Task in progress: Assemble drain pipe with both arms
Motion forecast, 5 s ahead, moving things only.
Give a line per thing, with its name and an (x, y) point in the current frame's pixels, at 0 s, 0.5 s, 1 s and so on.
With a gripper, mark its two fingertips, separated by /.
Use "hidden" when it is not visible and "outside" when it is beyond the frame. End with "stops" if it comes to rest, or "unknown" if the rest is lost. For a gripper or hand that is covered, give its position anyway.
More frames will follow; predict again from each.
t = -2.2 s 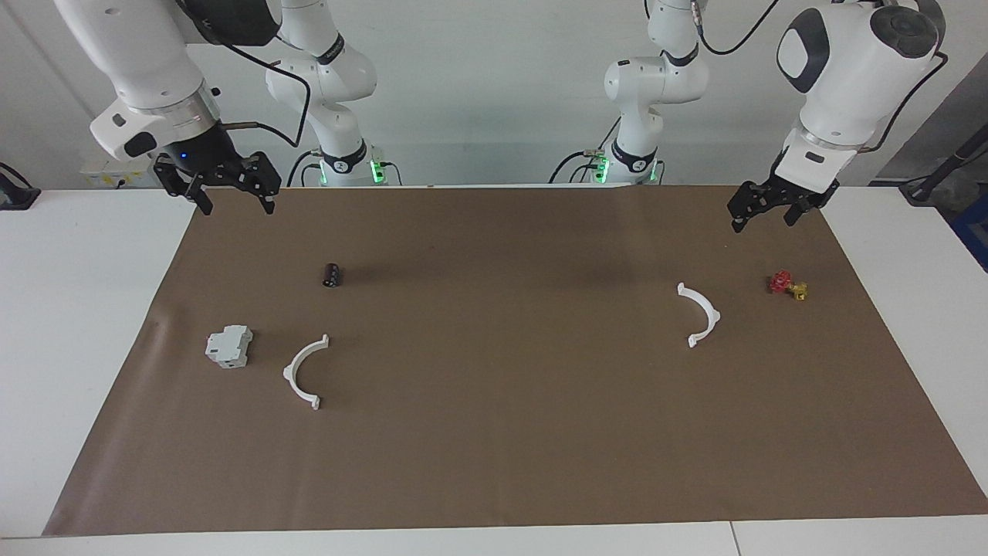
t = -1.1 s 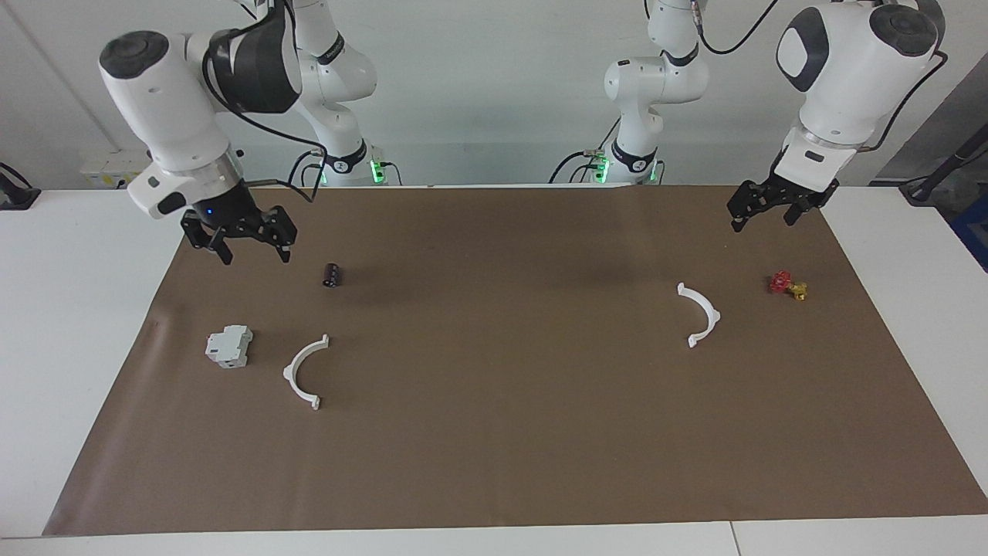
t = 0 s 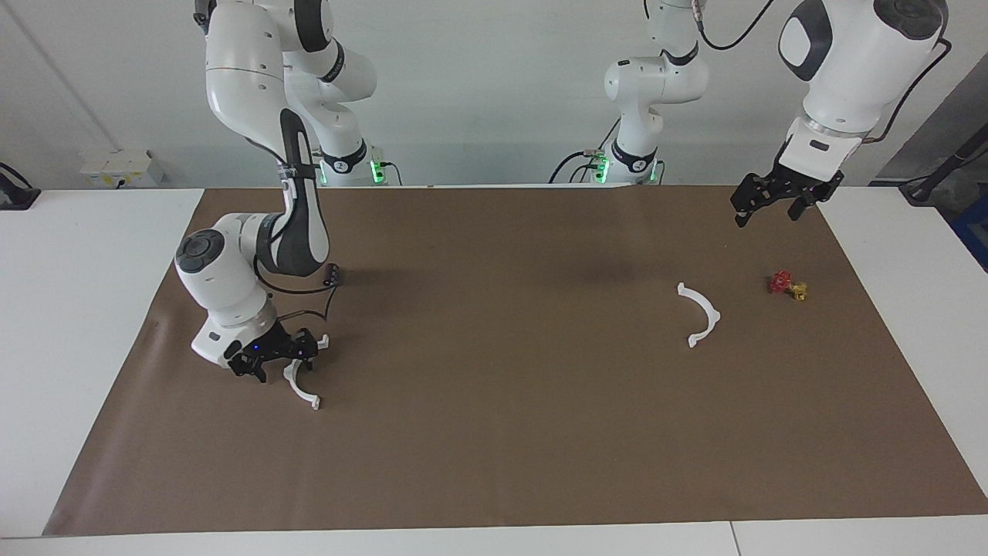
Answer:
white half-ring pipe clamp: (306, 372) (303, 368) (353, 358) (438, 343) (473, 336) (477, 335) (481, 333) stops
robot's left gripper: (746, 220)/(795, 213) (747, 220)/(796, 213) (748, 220)/(797, 213) (748, 220)/(797, 213) (748, 220)/(797, 213) (748, 220)/(797, 213) (748, 220)/(797, 213) (748, 220)/(797, 213) (748, 220)/(797, 213) (748, 220)/(797, 213) (737, 239)/(784, 232)
robot's right gripper: (264, 379)/(307, 368) (282, 378)/(294, 375) (321, 366)/(331, 365) (429, 343)/(439, 343) (454, 339)/(464, 340) (458, 340)/(467, 340) (460, 339)/(469, 339) (465, 337)/(474, 336) (467, 334)/(476, 334) (440, 333)/(473, 332) (320, 299)/(371, 302)

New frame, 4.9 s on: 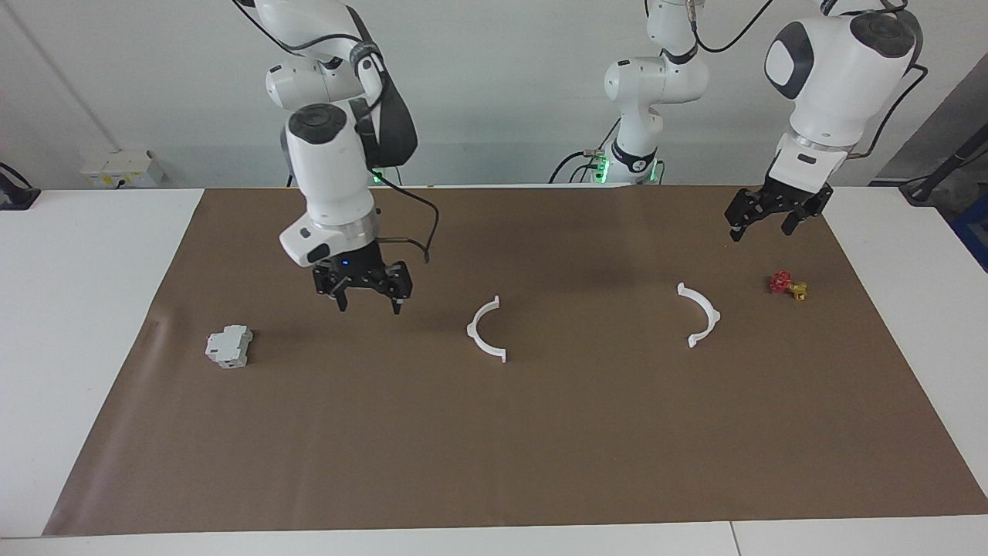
white half-ring pipe clamp: (701, 315) (701, 315) (701, 315) (701, 315) (701, 315) (701, 315) (696, 313) (684, 309) (632, 316) (580, 333) (565, 335)
robot's left gripper: (741, 235)/(789, 228) (719, 261)/(760, 250) (700, 285)/(732, 270) (691, 287)/(723, 273) (686, 302)/(715, 286) (686, 301)/(714, 286) (694, 299)/(703, 294) (689, 299)/(691, 298) (628, 302)/(630, 301) (573, 318)/(575, 316) (557, 316)/(559, 314)
robot's right gripper: (345, 308)/(394, 310) (231, 245)/(285, 249) (216, 206)/(272, 209) (207, 201)/(267, 200) stops

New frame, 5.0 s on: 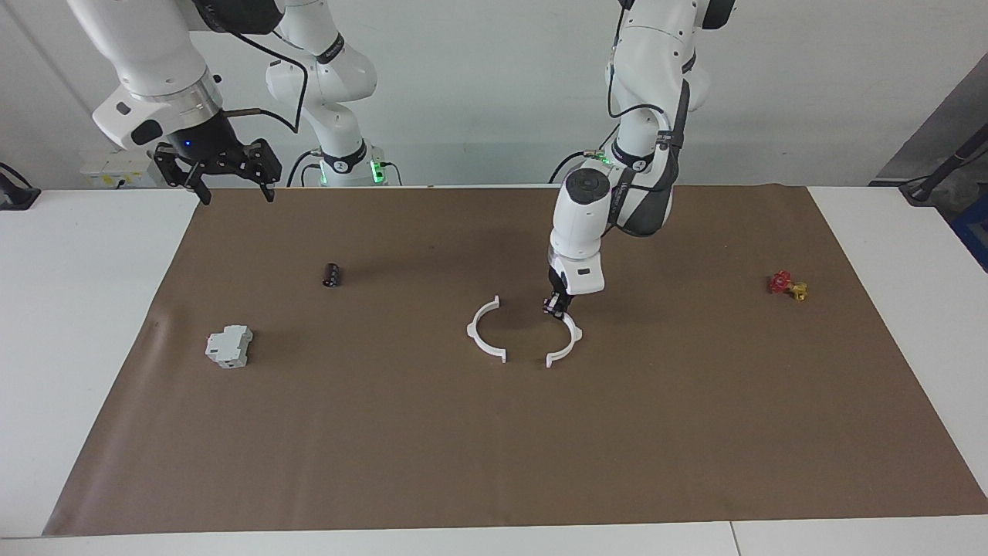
white half-ring pipe clamp: (565, 335) (559, 327) (563, 329) (548, 332) (547, 335) (539, 332) stops
robot's left gripper: (558, 317)/(560, 315) (552, 305)/(554, 303) (556, 308)/(557, 306) (541, 312)/(542, 309) (539, 317)/(540, 315) (531, 313)/(533, 311) stops

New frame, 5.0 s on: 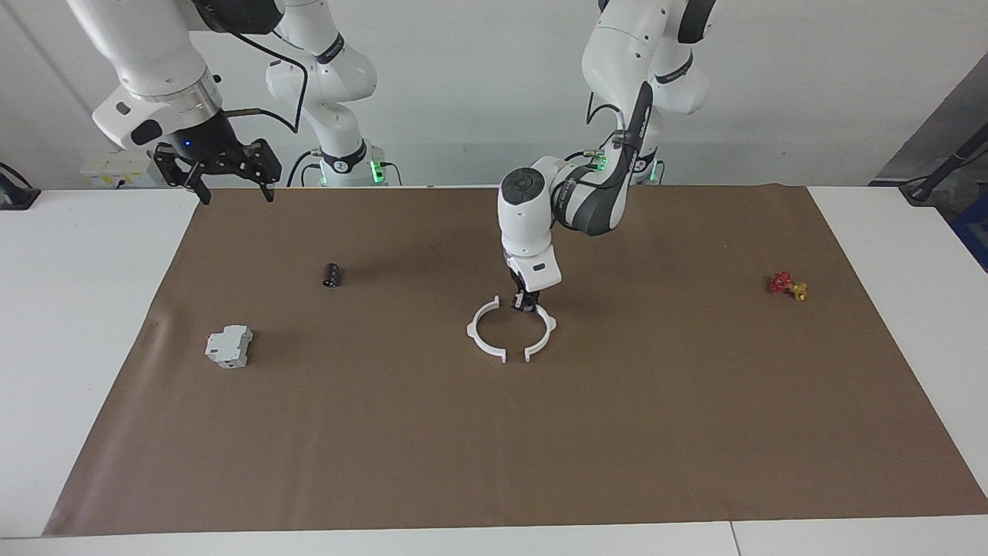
robot's left gripper: (531, 310)/(532, 307) (533, 310)/(534, 308) (528, 310)/(530, 308) (520, 311)/(521, 309) (519, 313)/(520, 310) (517, 314)/(518, 312) (516, 315)/(517, 313) (513, 314)/(515, 312) (513, 314)/(514, 311) (509, 320)/(518, 304) (506, 323)/(524, 293)

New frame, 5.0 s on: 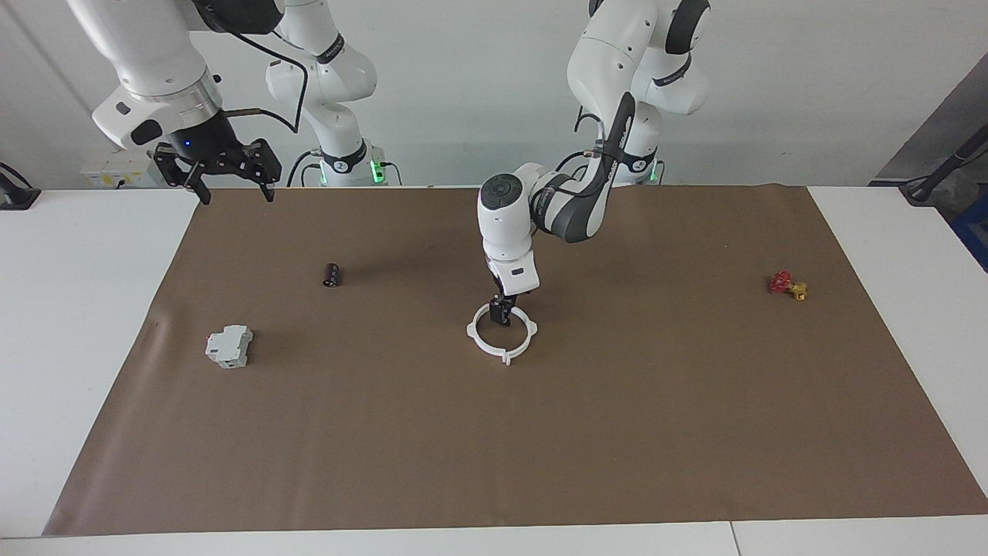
robot's left gripper: (506, 324)/(524, 294) (525, 321)/(544, 290) (598, 297)/(625, 266) (660, 292)/(694, 265) (705, 278)/(745, 258) (752, 234)/(798, 222) (742, 208)/(791, 200) (731, 199)/(779, 194) (744, 192)/(792, 185) (752, 192)/(800, 185) (752, 207)/(801, 199)

